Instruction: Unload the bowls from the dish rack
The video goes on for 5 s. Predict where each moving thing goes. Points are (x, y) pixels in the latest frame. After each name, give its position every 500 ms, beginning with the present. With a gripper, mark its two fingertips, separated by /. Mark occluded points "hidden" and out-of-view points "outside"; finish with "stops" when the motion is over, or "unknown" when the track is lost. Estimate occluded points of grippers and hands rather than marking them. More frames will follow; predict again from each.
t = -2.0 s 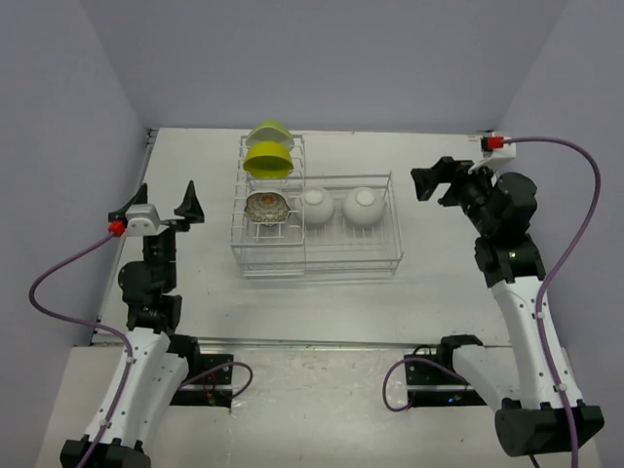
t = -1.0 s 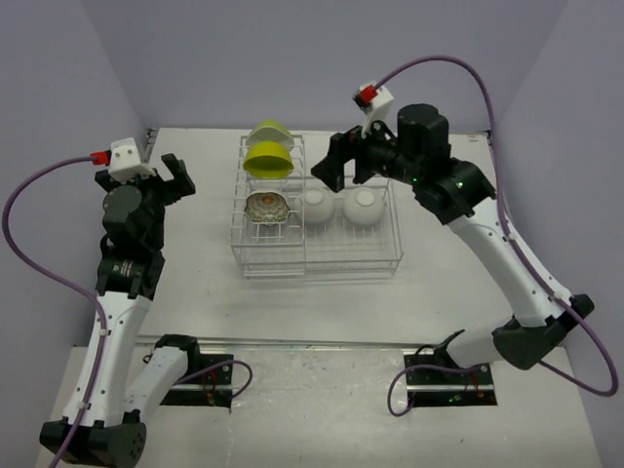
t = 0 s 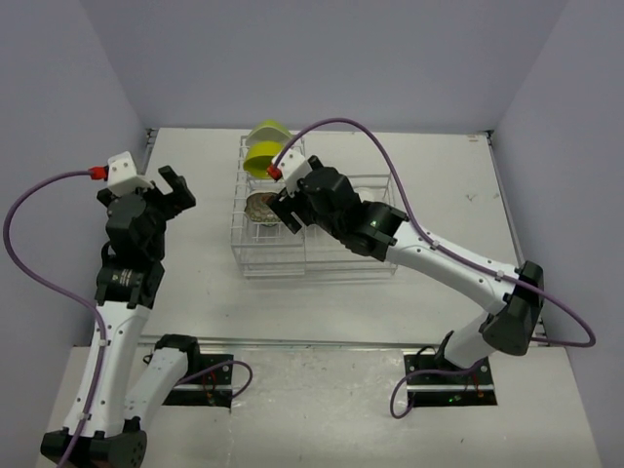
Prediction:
patterned scalloped bowl: (267, 208) (266, 207) (264, 207) (262, 206) (260, 205) (259, 206) (259, 205) (260, 203) (262, 201) (266, 189) (321, 142)
robot's left gripper: (142, 191)/(181, 177) (141, 190)/(180, 176) (139, 190)/(179, 176) (140, 195)/(179, 182) (148, 204)/(187, 193) (164, 211)/(200, 202) (173, 211)/(207, 203) (175, 211)/(209, 203) (176, 209)/(209, 201) (177, 210)/(211, 202) (164, 208)/(200, 197)
robot's right gripper: (283, 207)/(307, 181) (273, 194)/(297, 170) (268, 197)/(281, 183) (272, 192)/(275, 189) (270, 191)/(273, 188) (269, 193)/(272, 191) (271, 192)/(273, 190) (270, 192)/(273, 190) (271, 189)/(273, 187) (280, 178)/(283, 176) (312, 134)/(315, 132)

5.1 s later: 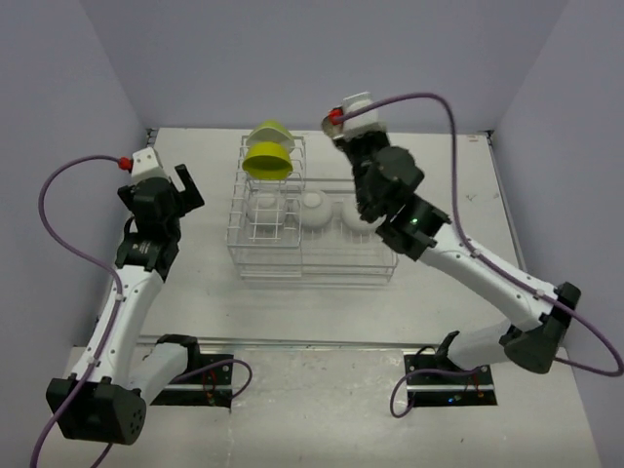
patterned scalloped bowl: (341, 126) (443, 161) (467, 203) (472, 211) (470, 216) (469, 220) (473, 223) hidden (473, 223) stops
robot's left gripper: (152, 200)/(189, 186) (138, 183)/(174, 165) (142, 182)/(178, 165) (151, 179)/(186, 164) (153, 177)/(188, 162) (157, 177)/(193, 162) (159, 176)/(195, 162) (163, 178)/(198, 164) (163, 178)/(198, 163) (165, 189)/(199, 173) (166, 190)/(198, 174)
robot's right gripper: (366, 115)/(369, 114) (470, 159)/(473, 160) (479, 211)/(481, 213) (481, 225)/(482, 227) (479, 226)/(481, 229) (473, 215)/(480, 223) (473, 203)/(485, 217) (386, 129)/(406, 129) (311, 156)/(326, 142) (285, 156)/(298, 139) (268, 167)/(279, 151)

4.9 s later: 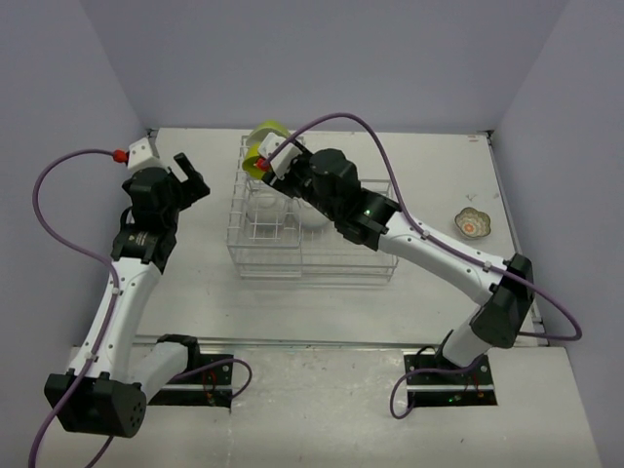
round yellow-green bowl: (267, 161) (267, 161) (267, 161) (266, 161) (265, 158) (268, 151) (272, 151) (271, 155) (269, 152) (285, 139) (373, 148)
robot's left gripper: (166, 191)/(199, 175) (163, 192)/(196, 176) (163, 194)/(196, 178) (169, 198)/(201, 182) (175, 202)/(206, 186) (180, 202)/(210, 186) (183, 202)/(213, 187) (184, 205)/(214, 190) (178, 200)/(209, 185) (168, 206)/(200, 189) (149, 193)/(181, 172)
robot's right gripper: (274, 167)/(285, 151) (263, 163)/(272, 149) (270, 154)/(276, 145) (279, 148)/(280, 146) (279, 147)/(279, 146) (286, 143)/(287, 142) (290, 143)/(291, 142) (290, 148)/(291, 148) (286, 142)/(286, 142) (290, 123)/(291, 122) (434, 94)/(435, 94)

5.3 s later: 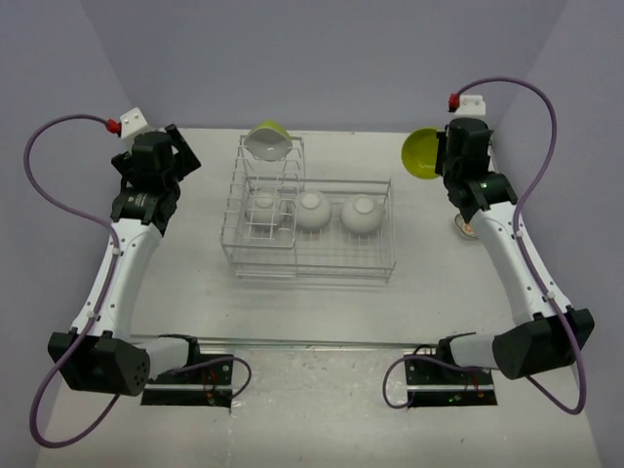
round yellow-green bowl: (425, 153) (448, 211) (463, 246) (474, 254) stops
robot's left gripper: (150, 173)/(183, 153) (156, 159)/(189, 141) (156, 143)/(188, 126) (167, 139)/(198, 124) (176, 134)/(207, 121) (197, 125)/(230, 122) (172, 129)/(211, 123) (181, 143)/(213, 138) (211, 148)/(235, 135) (234, 151)/(236, 122) (260, 148)/(259, 122)
robot's right gripper: (450, 153)/(451, 153) (461, 230)/(462, 230) (474, 264)/(475, 265) (484, 272)/(484, 273) (481, 269)/(488, 279) (480, 246)/(491, 263) (474, 233)/(489, 254) (468, 206)/(488, 226) (445, 202)/(469, 218) (440, 200)/(464, 214) (439, 199)/(463, 212)

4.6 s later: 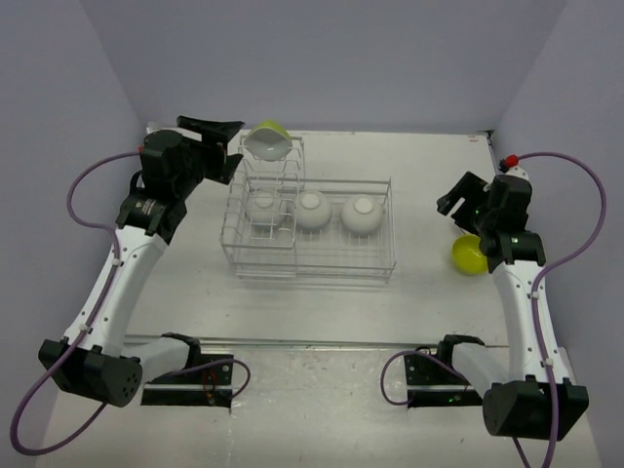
robot's left gripper: (240, 153)/(241, 123) (261, 145)/(259, 120) (266, 143)/(264, 118) (268, 138)/(267, 115) (267, 136)/(267, 118) (270, 134)/(270, 120) (267, 131)/(267, 118) (266, 128)/(267, 119) (267, 127)/(267, 122) (267, 128)/(267, 125) (268, 127)/(268, 127)

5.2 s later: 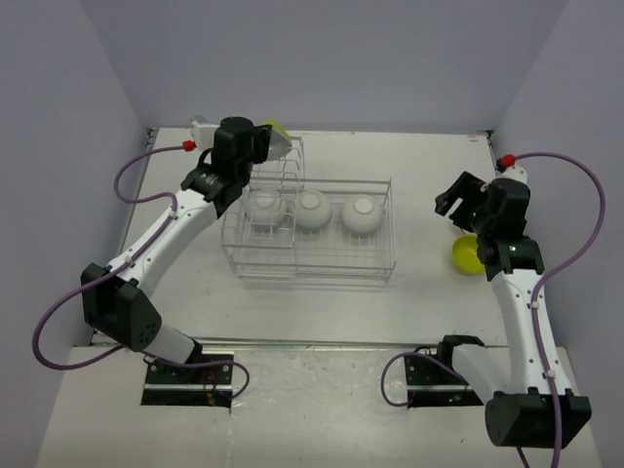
robot's left gripper: (268, 126)/(268, 126) (266, 131)/(266, 131) (264, 136)/(264, 136) (264, 136)/(264, 136) (264, 136)/(264, 136) (265, 135)/(265, 135) (267, 131)/(267, 131) (266, 133)/(266, 133) (263, 140)/(263, 140) (263, 143)/(263, 143) (263, 148)/(263, 141)
robot's right gripper: (439, 197)/(464, 209) (434, 198)/(459, 209) (400, 195)/(422, 200) (341, 186)/(349, 186) (304, 185)/(304, 185) (290, 182)/(290, 182) (280, 194)/(280, 195) stops

